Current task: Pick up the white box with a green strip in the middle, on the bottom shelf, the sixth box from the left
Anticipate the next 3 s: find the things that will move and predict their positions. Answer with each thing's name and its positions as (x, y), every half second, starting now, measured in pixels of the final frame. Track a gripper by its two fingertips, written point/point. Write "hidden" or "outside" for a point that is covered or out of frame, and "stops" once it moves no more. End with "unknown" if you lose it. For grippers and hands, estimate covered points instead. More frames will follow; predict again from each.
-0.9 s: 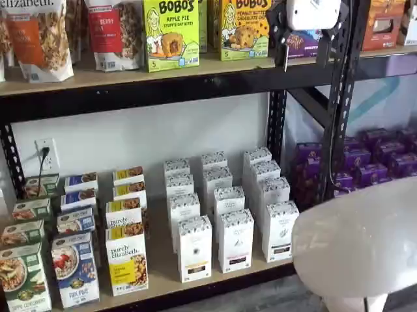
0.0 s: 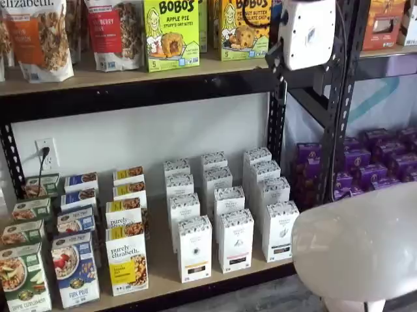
white gripper with black fingers: (284, 106)/(319, 96) (276, 144)/(308, 134) (271, 183)/(301, 172) (271, 209)/(295, 200) (267, 223)/(292, 214) (262, 228)/(288, 220) (258, 231)/(284, 222)

